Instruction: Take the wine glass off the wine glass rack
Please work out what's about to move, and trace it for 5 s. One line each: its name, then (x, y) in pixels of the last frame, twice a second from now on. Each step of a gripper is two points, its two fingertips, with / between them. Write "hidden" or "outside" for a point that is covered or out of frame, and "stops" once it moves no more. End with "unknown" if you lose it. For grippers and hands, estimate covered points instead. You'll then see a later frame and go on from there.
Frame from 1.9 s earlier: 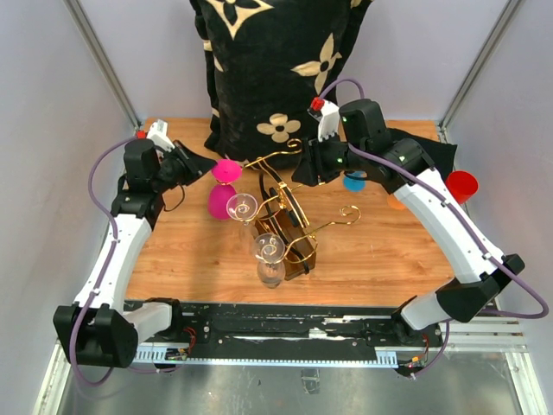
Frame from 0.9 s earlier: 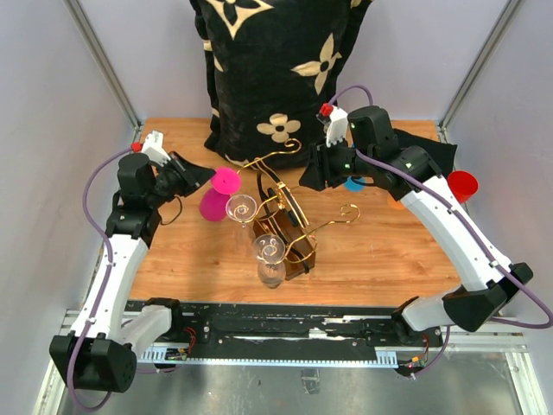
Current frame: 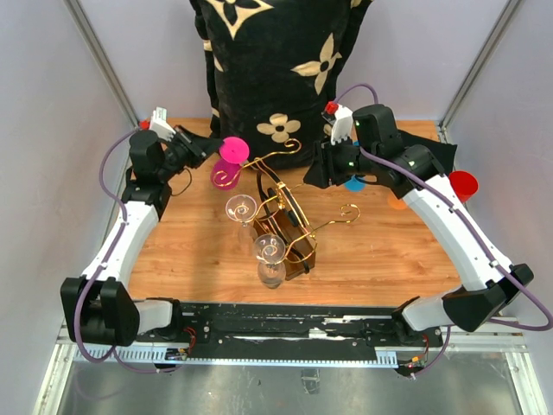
pink wine glass: (229, 163) (183, 138) (151, 176) (130, 193) (127, 190) (139, 177) (150, 171) (143, 178) (133, 181) (115, 204) (105, 217)
robot's left gripper: (222, 141)/(222, 141) (187, 111)/(187, 111) (167, 154)/(167, 154) (149, 171)/(149, 171) (157, 188)/(157, 188) (164, 194)/(164, 194) (165, 196)/(165, 196) (154, 185)/(173, 188) (122, 147)/(147, 141) (118, 174)/(142, 166) (115, 190)/(140, 180)
robot's right gripper: (305, 179)/(315, 174) (308, 180)/(319, 174) (306, 189)/(316, 183) (305, 192)/(315, 185) (304, 193)/(314, 185) (304, 195)/(314, 188) (304, 196)/(313, 188) (306, 194)/(315, 187) (304, 195)/(313, 188) (298, 198)/(307, 192) (297, 197)/(307, 192)

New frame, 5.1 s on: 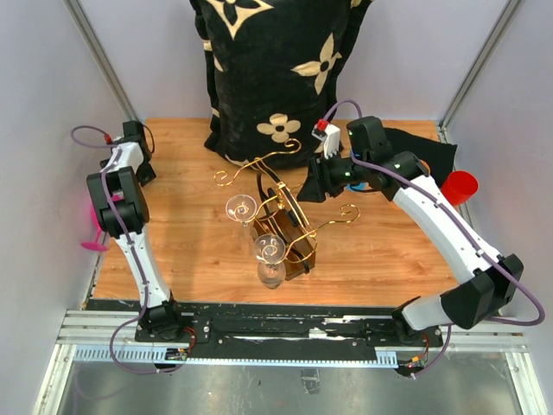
pink wine glass: (104, 219) (103, 221) (102, 223) (101, 223) (102, 220) (103, 215) (120, 195) (141, 171) (154, 145) (161, 152) (162, 155)
robot's left gripper: (116, 194)/(140, 185) (114, 195)/(140, 191) (97, 209)/(123, 205) (90, 211)/(117, 208) (91, 212)/(118, 212) (97, 206)/(120, 206) (113, 180)/(137, 179) (129, 168)/(152, 161) (141, 146)/(163, 138) (151, 154)/(169, 145) (153, 157)/(171, 147)
robot's right gripper: (298, 197)/(307, 191) (301, 200)/(310, 193) (303, 201)/(312, 194) (303, 204)/(312, 197) (301, 204)/(310, 197) (300, 205)/(309, 198) (300, 205)/(309, 198) (299, 206)/(308, 200) (304, 195)/(316, 189) (292, 185)/(304, 175) (248, 206)/(259, 197)

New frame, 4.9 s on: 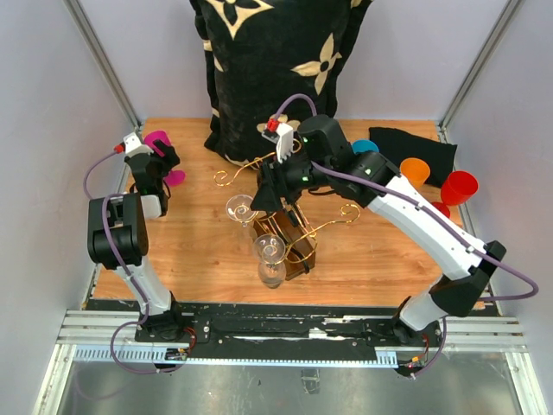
pink wine glass: (162, 155) (162, 155) (162, 157) (163, 154) (168, 153) (174, 151) stops
clear champagne flute: (244, 221) (244, 221) (244, 221) (245, 216) (250, 211) (249, 212) (251, 212) (251, 208) stops
robot's left gripper: (153, 157)/(171, 147) (152, 159)/(173, 146) (152, 161)/(173, 148) (149, 153)/(172, 140) (154, 153)/(177, 141) (155, 149)/(181, 139) (159, 152)/(186, 143) (157, 144)/(184, 136) (156, 138)/(183, 128) stops
robot's right gripper: (251, 207)/(262, 198) (245, 208)/(256, 201) (242, 208)/(251, 203) (243, 206)/(245, 205) (249, 203)/(249, 203) (249, 204)/(249, 204) (251, 204)/(251, 204) (248, 203)/(248, 203) (257, 192)/(257, 192) (258, 199)/(259, 199) (256, 205)/(257, 205)

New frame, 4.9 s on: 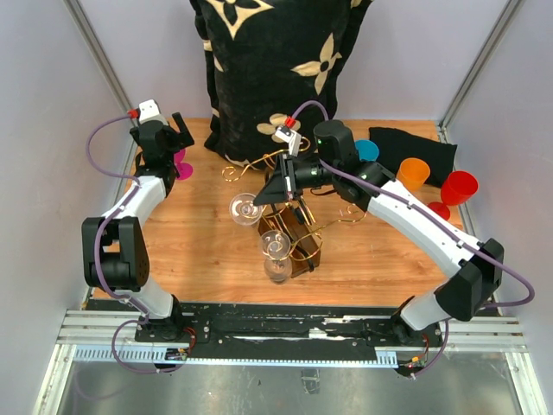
clear champagne flute: (250, 210) (255, 196) (255, 181) (236, 213) (222, 234) (215, 230) (211, 223) (212, 219) (212, 217) (205, 213) (186, 203)
robot's left gripper: (157, 138)/(184, 128) (159, 138)/(186, 128) (155, 129)/(182, 116) (162, 148)/(186, 131) (175, 164)/(195, 144) (182, 193)/(203, 172) (197, 214)/(214, 192) (212, 210)/(220, 193) (212, 207)/(217, 193) (205, 202)/(212, 190) (176, 190)/(189, 182)
robot's right gripper: (254, 202)/(254, 202) (277, 194)/(277, 194) (264, 173)/(264, 173) (240, 203)/(240, 202) (230, 237)/(230, 236) (216, 243)/(216, 243) (215, 235)/(215, 234) (217, 242)/(217, 241) (225, 243)/(225, 242) (231, 255)/(223, 224) (234, 248)/(231, 204)

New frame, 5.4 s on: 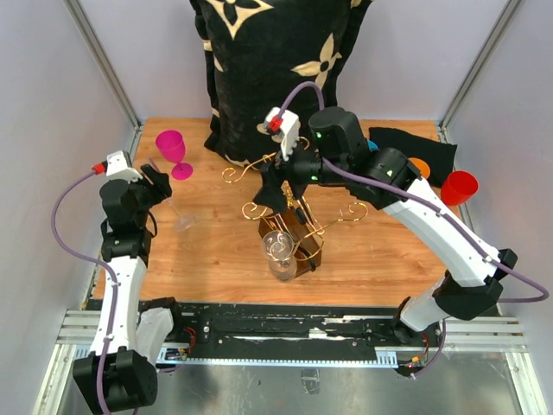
clear champagne flute: (168, 196) (163, 194) (158, 191) (157, 197) (155, 196) (152, 191) stops
clear wine glass: (280, 256) (278, 259) (278, 259) (278, 258) (278, 255) (277, 253) (276, 251) (278, 254) (285, 253) (288, 237) (275, 225)
robot's left gripper: (148, 180)/(165, 174) (142, 178)/(160, 172) (139, 178)/(157, 173) (140, 183)/(158, 177) (139, 184)/(157, 177) (135, 174)/(152, 168) (133, 173)/(152, 166) (132, 173)/(153, 164) (131, 172)/(153, 162) (130, 169)/(154, 158) (127, 163)/(151, 152)
robot's right gripper: (253, 200)/(268, 176) (282, 223)/(293, 214) (279, 234)/(283, 230) (280, 242)/(282, 239) (281, 244)/(283, 241) (282, 246)/(283, 244) (282, 246)/(282, 246) (284, 252)/(284, 252) (296, 250)/(296, 250) (296, 235)/(297, 235) (287, 215)/(287, 215)

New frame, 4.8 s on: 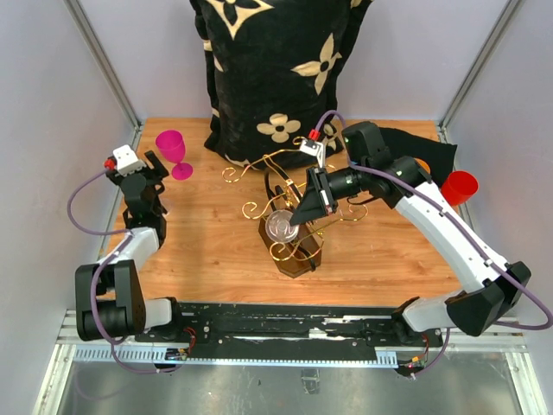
clear wine glass: (282, 227) (268, 224) (246, 233) (232, 256) (229, 266) (215, 243) (210, 241) (208, 229) (207, 222) (208, 225) (208, 230)
robot's left gripper: (127, 166)/(152, 155) (126, 161)/(152, 149) (121, 156)/(145, 142) (136, 161)/(151, 151) (172, 183)/(183, 173) (188, 211)/(203, 200) (198, 218)/(211, 207) (202, 221)/(216, 209) (209, 224)/(220, 213) (206, 219)/(219, 206) (207, 216)/(219, 203)
robot's right gripper: (291, 222)/(291, 222) (275, 218)/(275, 218) (253, 228)/(253, 228) (238, 254)/(238, 253) (241, 287)/(241, 286) (231, 268)/(231, 267) (226, 267)/(226, 267) (225, 263)/(225, 263) (221, 252)/(221, 251) (223, 254)/(223, 254) (226, 257)/(226, 256)

